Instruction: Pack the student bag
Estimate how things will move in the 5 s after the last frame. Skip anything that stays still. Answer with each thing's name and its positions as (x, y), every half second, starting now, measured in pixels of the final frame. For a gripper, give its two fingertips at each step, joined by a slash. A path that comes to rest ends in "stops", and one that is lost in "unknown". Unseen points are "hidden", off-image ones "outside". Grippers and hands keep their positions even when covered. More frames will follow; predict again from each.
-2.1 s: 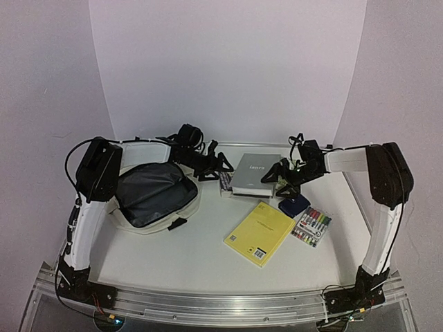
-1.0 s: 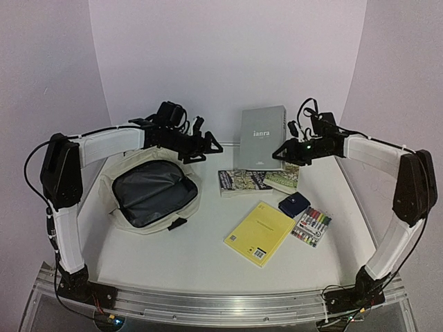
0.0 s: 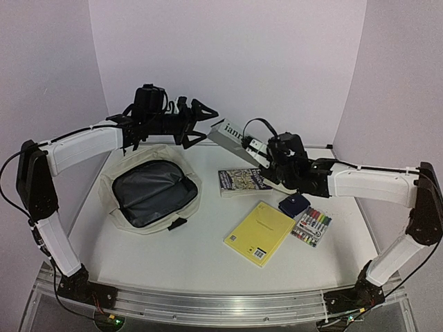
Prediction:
grey ianra book: (241, 144) (234, 150) (225, 143) (198, 135) (186, 115) (186, 108) (191, 118) (197, 127) (195, 143) (193, 159) (190, 175)
robot's left gripper: (206, 136)/(217, 115) (207, 153)/(216, 135) (204, 146)/(207, 139) (175, 134)/(177, 128) (161, 126)/(161, 120) (166, 123)/(165, 117) (172, 131)/(170, 125) (180, 140)/(179, 133) (184, 143)/(183, 137) (150, 139)/(164, 117) (125, 156)/(149, 151)
robot's right gripper: (267, 159)/(273, 150) (260, 158)/(264, 148) (253, 161)/(264, 137) (250, 150)/(274, 127) (224, 134)/(241, 145) (208, 118)/(215, 140) (206, 113)/(209, 133) (209, 125)/(212, 138) (210, 131)/(212, 139) (223, 138)/(225, 145) (211, 170)/(214, 176)

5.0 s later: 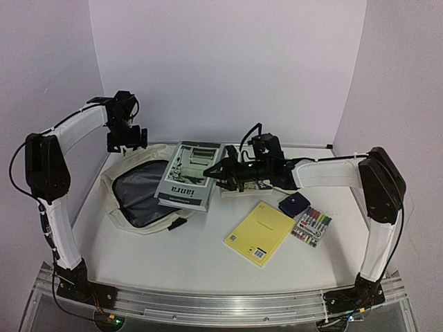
grey ianra book: (190, 176) (193, 185) (196, 195) (201, 193) (202, 196) (193, 187) (183, 196) (179, 184) (171, 193) (173, 199) (173, 199)
cream backpack with grey lining: (150, 190) (150, 190) (150, 189) (151, 186) (152, 186) (154, 185) (158, 181) (157, 188) (157, 192) (158, 198) (158, 201)
robot's left gripper: (121, 152)/(145, 148) (113, 167)/(136, 167) (127, 190)/(137, 189) (132, 176)/(150, 175) (136, 184)/(150, 183) (154, 161)/(155, 161) (158, 152)/(158, 152) (157, 152)/(157, 152) (161, 159)/(162, 159) (119, 177)/(123, 174) (138, 159)/(158, 158)
robot's right gripper: (206, 174)/(209, 180) (197, 205)/(202, 210) (203, 202)/(208, 207) (214, 192)/(219, 196) (214, 195)/(219, 201) (204, 183)/(207, 189) (199, 197)/(202, 204) (192, 178)/(193, 185) (177, 192)/(180, 198) (182, 201)/(186, 205) (182, 201)/(186, 206)

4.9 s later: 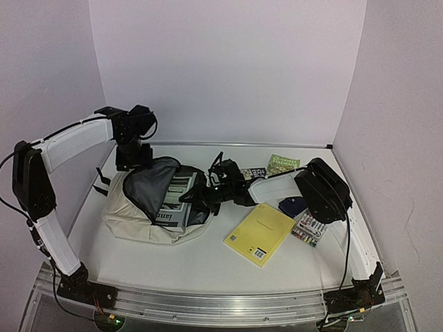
grey ianra book: (173, 199) (174, 200) (174, 201) (171, 198) (162, 193) hidden (165, 194) (162, 193) (159, 191) (159, 191) hidden
cream backpack with grey lining: (158, 201) (158, 201) (158, 201) (161, 199) (169, 198) stops
robot's left gripper: (128, 170)/(147, 169) (152, 176)/(167, 179) (157, 191)/(170, 195) (166, 188)/(167, 188) (174, 179)/(175, 179) (177, 180)/(177, 181) (174, 178)/(175, 178) (175, 178)/(175, 178) (175, 178)/(176, 178) (177, 179)/(177, 179) (173, 182)/(173, 181)
robot's right gripper: (182, 201)/(186, 206) (182, 201)/(186, 207) (183, 202)/(186, 208) (183, 201)/(186, 207) (171, 196)/(174, 201) (161, 199)/(163, 205) (169, 198)/(178, 215) (170, 198)/(176, 206) (184, 195)/(195, 206) (170, 196)/(175, 203) (172, 195)/(183, 209)

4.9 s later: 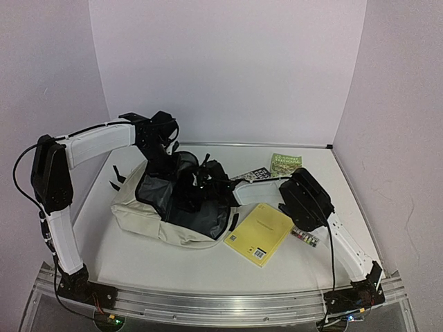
cream backpack with grey lining: (172, 202) (162, 198) stops
green Treehouse book: (287, 172) (287, 172) (287, 172) (287, 172) (287, 172) (283, 171) (280, 170) (267, 172) (255, 174) (248, 177) (239, 161)
robot's left gripper: (175, 180)/(175, 180) (161, 181)/(165, 180) (176, 160)/(195, 160) (199, 176)/(217, 177) (196, 175)/(214, 175) (198, 173)/(215, 173) (199, 173)/(216, 173) (214, 170)/(230, 167) (228, 181)/(242, 174) (235, 182)/(241, 178) (229, 168)/(233, 166)
robot's right gripper: (166, 195)/(175, 207) (195, 180)/(211, 193) (239, 127)/(254, 143) (261, 116)/(277, 134) (299, 154)/(314, 168) (292, 174)/(301, 182) (293, 175)/(293, 176) (278, 175)/(279, 175) (269, 179)/(270, 180) (262, 183)/(262, 184) (262, 151)/(270, 163)

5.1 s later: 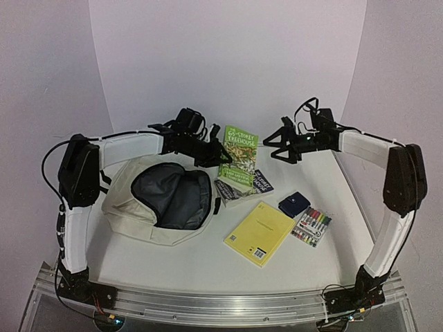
green Treehouse book: (238, 158) (239, 159) (243, 138) (246, 117) (247, 122) (250, 175) (250, 201) (249, 216) (242, 220) (230, 197) (219, 175)
robot's left gripper: (227, 163)/(231, 161) (222, 156)/(227, 156) (230, 158)/(234, 156) (235, 128)/(237, 125) (224, 139)/(235, 128) (197, 147)/(215, 152) (211, 179)/(221, 188) (211, 179)/(213, 188) (219, 191)/(221, 199) (224, 197)/(224, 201) (221, 194)/(221, 195)
robot's right gripper: (264, 144)/(271, 156) (258, 130)/(269, 146) (262, 143)/(273, 156) (259, 135)/(262, 146) (260, 137)/(260, 140) (271, 192)/(272, 190) (276, 217)/(276, 214) (274, 220)/(274, 217) (268, 224)/(268, 220) (265, 221)/(264, 217) (255, 187)/(260, 175)

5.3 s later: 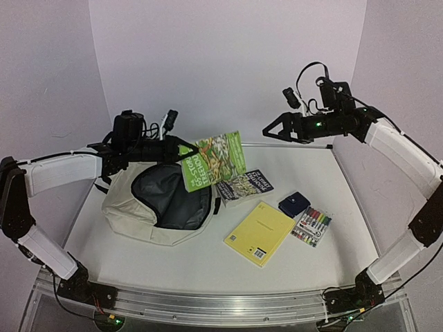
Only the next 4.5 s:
green Treehouse book: (212, 161) (212, 134) (212, 112) (213, 114) (217, 124) (221, 138) (217, 151) (207, 171) (209, 175) (210, 181)
robot's left gripper: (195, 152)/(198, 151) (185, 119)/(185, 116) (193, 122)/(192, 118) (191, 119)/(191, 115) (198, 132)/(197, 128) (175, 149)/(189, 129) (124, 176)/(147, 165) (130, 177)/(150, 172) (151, 169)/(168, 170) (162, 189)/(178, 192)
robot's right gripper: (263, 133)/(278, 135) (243, 126)/(250, 142) (218, 118)/(220, 128) (218, 116)/(219, 129) (220, 122)/(220, 128) (227, 138)/(228, 143) (221, 152)/(222, 156) (213, 170)/(214, 174) (213, 173)/(214, 177) (215, 180)/(216, 184)

